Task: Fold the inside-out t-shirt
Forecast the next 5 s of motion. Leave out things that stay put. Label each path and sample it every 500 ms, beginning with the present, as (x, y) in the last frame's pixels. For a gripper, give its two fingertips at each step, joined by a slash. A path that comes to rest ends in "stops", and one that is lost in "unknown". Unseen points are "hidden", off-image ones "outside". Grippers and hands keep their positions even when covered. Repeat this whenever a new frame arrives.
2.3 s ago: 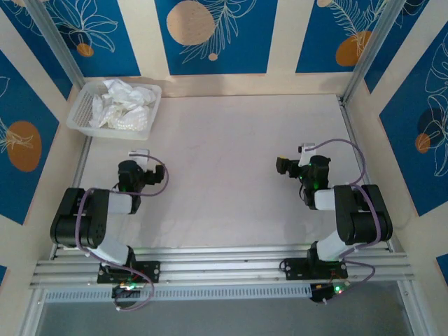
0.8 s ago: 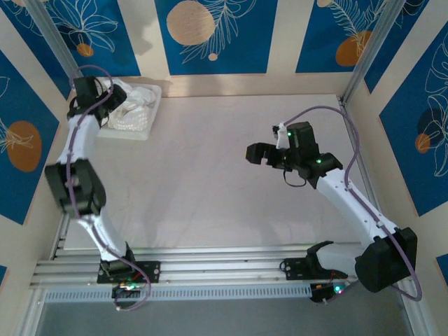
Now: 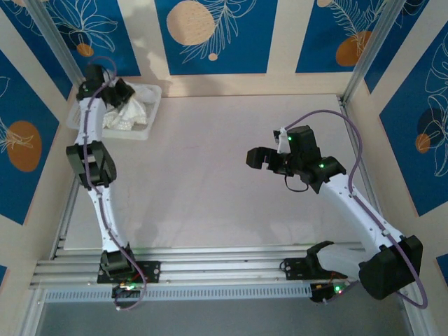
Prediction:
white t-shirt: (126, 108) (172, 84) (213, 195) (213, 195) (213, 194) (232, 198) (256, 203) (275, 208) (274, 211) (274, 210) (246, 182)
robot's left gripper: (135, 93)/(135, 93) (146, 45)/(147, 45) (163, 144)/(175, 140) (158, 209)/(171, 204) (168, 220)/(169, 220) (148, 154)/(148, 154) (105, 109)/(105, 109) (165, 130)/(165, 130) (189, 192)/(196, 192) (199, 212)/(205, 211) (188, 138)/(188, 138)
robot's right gripper: (249, 158)/(270, 162) (251, 156)/(271, 160) (255, 158)/(275, 163) (238, 167)/(259, 172) (244, 171)/(244, 171) (289, 143)/(289, 143) (337, 127)/(337, 127) (307, 176)/(314, 183) (245, 177)/(260, 176) (246, 193)/(246, 193) (271, 153)/(271, 153)

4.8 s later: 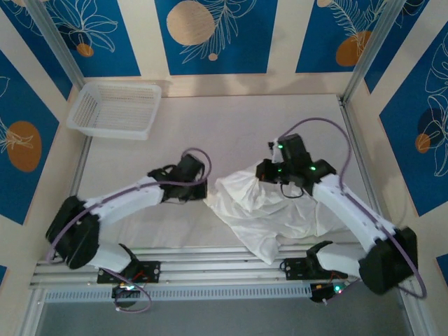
white t-shirt: (273, 209) (215, 154) (222, 181) (237, 193) (232, 185) (220, 157) (217, 122) (231, 154) (237, 156) (237, 150) (237, 150)
robot's left gripper: (203, 193)/(203, 193) (163, 94)/(163, 94) (191, 136)/(200, 138) (152, 176)/(162, 174) (164, 174)/(167, 173) (130, 102)/(130, 102) (12, 87)/(12, 87) (80, 61)/(80, 61) (149, 97)/(161, 94) (196, 122)/(216, 147) (209, 185)/(209, 216)
robot's right gripper: (257, 172)/(257, 172) (286, 137)/(286, 136) (310, 157)/(310, 157) (298, 175)/(298, 175) (293, 174)/(293, 174) (319, 124)/(319, 124) (401, 86)/(401, 86) (372, 47)/(372, 47) (312, 77)/(328, 86) (298, 136)/(310, 148) (280, 202)/(293, 215)

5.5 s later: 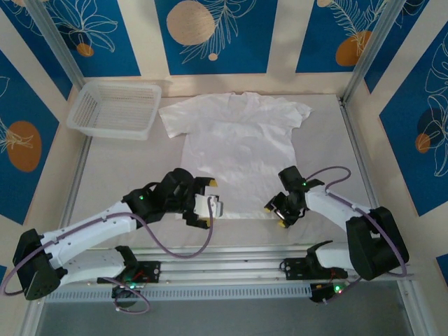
white t-shirt: (237, 150) (237, 150) (237, 149) (237, 148) (237, 148) (241, 144) (244, 142) (244, 142) (242, 142) (240, 142) (239, 135)
robot's left gripper: (215, 187)/(214, 216) (217, 184)/(215, 213) (221, 184)/(222, 213) (243, 182)/(251, 201) (224, 163)/(224, 163) (240, 151)/(240, 151) (242, 142)/(242, 142) (248, 122)/(248, 122) (248, 104)/(248, 104) (272, 89)/(273, 89) (299, 98)/(299, 98)
robot's right gripper: (269, 211)/(279, 221) (273, 210)/(273, 210) (270, 195)/(270, 195) (272, 177)/(272, 177) (283, 178)/(283, 179) (233, 183)/(236, 181) (235, 159)/(235, 159) (257, 135)/(257, 135) (247, 159)/(247, 159) (231, 158)/(231, 158) (219, 145)/(219, 145)

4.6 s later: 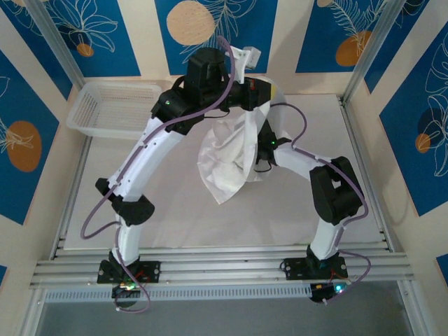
white t-shirt: (239, 142) (239, 134) (237, 129) (235, 125) (227, 142) (221, 153) (221, 143) (226, 137) (246, 147) (241, 150) (236, 156)
robot's left gripper: (275, 91)/(275, 91) (302, 103)/(302, 103) (318, 116)/(318, 116) (312, 120)/(312, 121) (303, 128)/(303, 128) (267, 121)/(268, 121) (149, 133)/(150, 133) (161, 167)/(173, 159) (206, 128)/(218, 133) (238, 128)/(240, 130) (228, 111)/(228, 111)
robot's right gripper: (231, 155)/(231, 155) (220, 149)/(220, 149) (207, 115)/(207, 115) (187, 135)/(207, 134) (179, 168)/(197, 163) (191, 168)/(191, 168) (202, 138)/(202, 138) (252, 91)/(252, 91) (242, 99)/(242, 99) (240, 102)/(240, 102) (291, 145)/(298, 148)

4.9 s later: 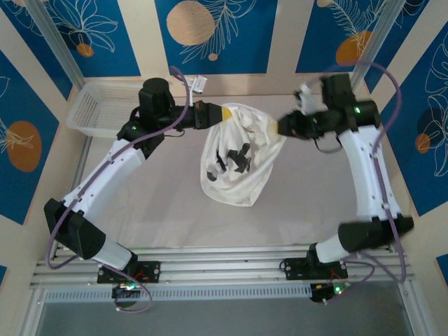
white t-shirt: (239, 155) (227, 159) (222, 162) (238, 164) (256, 169) (261, 176) (258, 179) (244, 180) (242, 178) (240, 176) (242, 189)
robot's left gripper: (230, 114)/(230, 114) (230, 117)/(230, 117) (232, 126)/(232, 126) (196, 122)/(196, 122) (208, 142)/(217, 144) (233, 151)/(246, 152) (226, 129)/(226, 129) (228, 144)/(228, 144) (232, 132)/(232, 132) (223, 122)/(224, 122) (215, 154)/(221, 159)
robot's right gripper: (276, 129)/(282, 130) (251, 150)/(263, 149) (237, 135)/(250, 134) (259, 123)/(259, 123) (256, 126)/(256, 126) (251, 135)/(251, 135) (274, 163)/(274, 163) (270, 179)/(279, 184) (246, 171)/(256, 167) (242, 162)/(242, 162) (244, 158)/(244, 158)

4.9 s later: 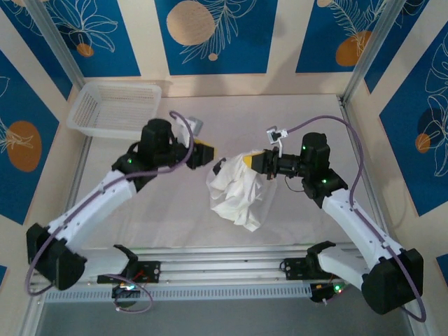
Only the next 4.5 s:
white t-shirt: (242, 189) (242, 189) (243, 189) (242, 190) (242, 188) (239, 187) (241, 184) (250, 185) (250, 192) (249, 199)
robot's left gripper: (210, 147)/(216, 150) (235, 165)/(242, 173) (241, 170)/(249, 181) (245, 165)/(245, 165) (241, 164)/(241, 164) (235, 150)/(235, 150) (234, 144)/(234, 144) (207, 115)/(208, 115) (215, 164)/(226, 165) (244, 191)/(256, 196)
robot's right gripper: (244, 158)/(244, 158) (243, 160)/(243, 160) (250, 155)/(250, 155) (247, 157)/(247, 157) (257, 163)/(258, 164) (242, 172)/(251, 170) (244, 156)/(247, 156) (241, 163)/(241, 163) (260, 202)/(261, 202) (269, 215)/(269, 215)

